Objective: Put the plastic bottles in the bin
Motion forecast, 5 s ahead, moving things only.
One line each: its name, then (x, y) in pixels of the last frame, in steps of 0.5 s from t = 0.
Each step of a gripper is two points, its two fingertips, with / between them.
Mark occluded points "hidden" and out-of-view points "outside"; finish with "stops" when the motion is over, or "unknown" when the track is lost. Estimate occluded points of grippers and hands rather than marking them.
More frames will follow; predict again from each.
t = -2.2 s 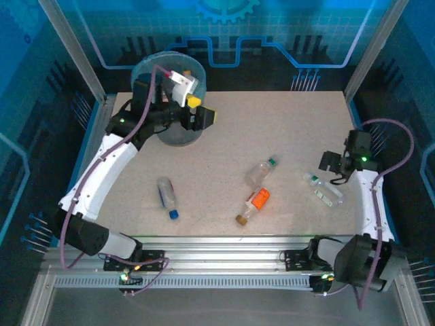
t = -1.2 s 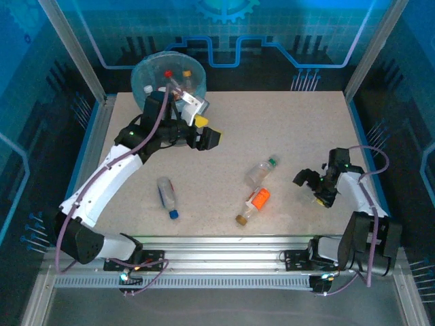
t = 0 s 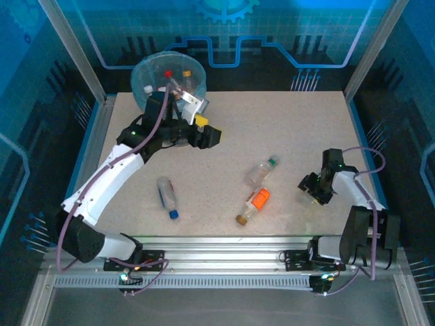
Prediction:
clear bottle with white label: (315, 192) (292, 160) (256, 144) (238, 142) (236, 143) (230, 138) (207, 118) (173, 90) (161, 72) (164, 86) (159, 85)
robot's left gripper: (208, 122)/(222, 133) (219, 113)/(232, 117) (237, 122)/(244, 125) (238, 122)/(244, 126) (235, 120)/(239, 123) (225, 112)/(231, 115) (199, 94)/(207, 95) (154, 66)/(163, 64) (150, 54)/(160, 53) (157, 69)/(167, 68) (148, 63)/(158, 63)
robot's right gripper: (302, 189)/(313, 197) (283, 167)/(294, 171) (242, 155)/(250, 149) (235, 157)/(243, 150) (235, 159)/(242, 151) (233, 152)/(247, 139) (236, 142)/(256, 128) (236, 136)/(258, 125) (207, 144)/(227, 130) (207, 146)/(229, 131) (205, 147)/(227, 133)

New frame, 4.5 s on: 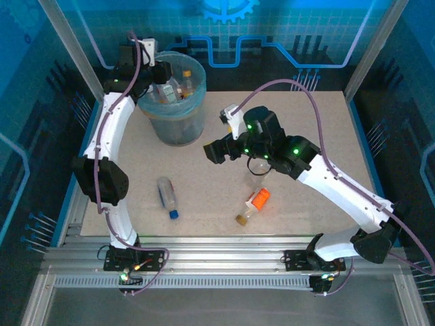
clear bottle with white label: (164, 86) (159, 85) (151, 87) (152, 92) (152, 92) (152, 92) (152, 91) (152, 90) stops
robot's left gripper: (157, 68)/(167, 68) (150, 64)/(160, 64) (141, 72)/(151, 72) (146, 81)/(155, 82) (145, 76)/(159, 77) (148, 64)/(154, 64) (155, 84)/(157, 84) (162, 70)/(166, 70) (200, 95)/(209, 100) (191, 102)/(206, 114) (187, 104)/(203, 117)
robot's right gripper: (207, 146)/(229, 131) (205, 147)/(227, 133) (206, 148)/(227, 133) (206, 149)/(228, 133) (206, 150)/(228, 134) (205, 150)/(226, 135) (206, 153)/(227, 137) (222, 149)/(247, 139) (264, 163)/(289, 169) (250, 162)/(271, 172) (246, 169)/(265, 177)

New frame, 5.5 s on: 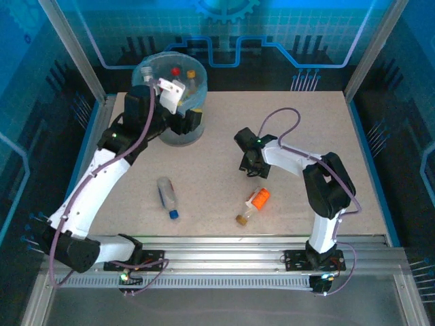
clear bottle with green neck band: (259, 170) (243, 162) (224, 152) (205, 142) (205, 140) (205, 137) (202, 135) (184, 96) (170, 85) (177, 92) (181, 95)
robot's left gripper: (182, 101)/(199, 111) (180, 91)/(196, 94) (198, 99)/(206, 102) (197, 103)/(204, 108) (198, 109)/(204, 114) (199, 107)/(203, 109) (201, 107)/(204, 108) (172, 65)/(179, 65) (156, 60)/(165, 58) (154, 69)/(172, 65) (153, 64)/(171, 61)
robot's right gripper: (248, 168)/(261, 173) (221, 146)/(234, 144) (203, 152)/(213, 144) (203, 156)/(212, 148) (208, 152)/(216, 144) (204, 153)/(212, 145) (200, 151)/(209, 142) (205, 138)/(228, 125) (214, 131)/(238, 122) (214, 131)/(237, 123) (232, 125)/(256, 125)

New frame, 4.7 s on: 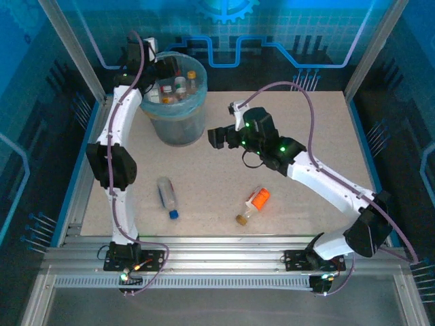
bottle with orange label: (254, 204) (254, 204) (254, 204) (254, 204) (254, 204) (252, 203) (252, 192) (253, 166) (252, 145) (245, 141) (238, 135)
robot's left gripper: (154, 68)/(172, 64) (153, 59)/(172, 56) (188, 86)/(208, 94) (191, 131)/(208, 139) (190, 138)/(206, 146) (191, 140)/(206, 148) (192, 133)/(206, 139) (210, 123)/(222, 126) (228, 107)/(236, 108) (237, 109)/(242, 111) (242, 115)/(243, 119)
robot's right gripper: (212, 130)/(236, 123) (239, 133)/(262, 134) (253, 180)/(278, 185) (248, 197)/(272, 206) (244, 202)/(263, 210) (242, 209)/(257, 215) (238, 199)/(252, 201) (235, 171)/(249, 169) (246, 158)/(259, 153) (237, 157)/(249, 149) (234, 154)/(246, 147)

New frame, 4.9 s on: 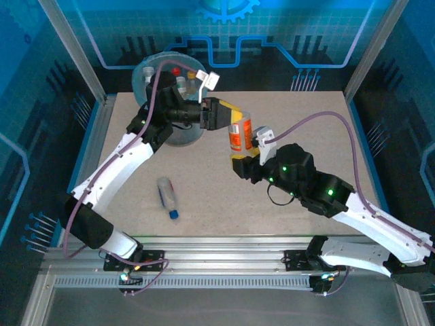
bottle with orange label: (241, 139) (230, 124) (220, 111) (178, 76) (153, 59) (157, 71) (161, 79) (166, 84) (166, 94) (161, 104) (161, 104)
robot's left gripper: (240, 112)/(242, 116) (243, 119)/(243, 124) (221, 97)/(226, 100) (146, 51)/(157, 46) (139, 47)/(151, 43) (142, 54)/(155, 51) (151, 65)/(163, 63) (152, 70)/(170, 68) (154, 55)/(167, 54) (163, 73)/(176, 71) (151, 59)/(167, 58)
robot's right gripper: (234, 155)/(246, 148) (232, 155)/(244, 147) (230, 146)/(256, 134) (216, 141)/(242, 129) (212, 142)/(238, 130) (206, 143)/(231, 131) (202, 133)/(227, 125) (199, 134)/(223, 126) (199, 134)/(224, 127) (199, 134)/(223, 128) (185, 139)/(208, 130)

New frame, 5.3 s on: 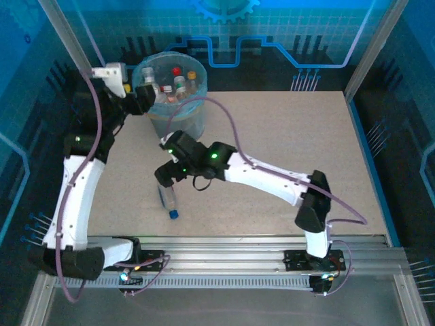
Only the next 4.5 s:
bottle with blue cap: (167, 197) (167, 197) (170, 196) (180, 192) (185, 184) (191, 166) (198, 155) (207, 150) (216, 145) (219, 143)
robot's left gripper: (129, 87)/(150, 86) (112, 132)/(136, 127) (104, 133)/(130, 128) (107, 124)/(133, 120) (112, 111)/(137, 106) (148, 109)/(168, 107) (192, 116)/(206, 121) (212, 129)/(222, 135) (221, 131)/(227, 135) (223, 131)/(228, 135)
robot's right gripper: (163, 174)/(184, 159) (157, 191)/(178, 176) (165, 202)/(182, 191) (173, 198)/(185, 191) (179, 190)/(190, 183) (183, 175)/(193, 167) (197, 153)/(207, 145) (205, 150)/(216, 141) (210, 148)/(221, 140) (211, 148)/(223, 139)

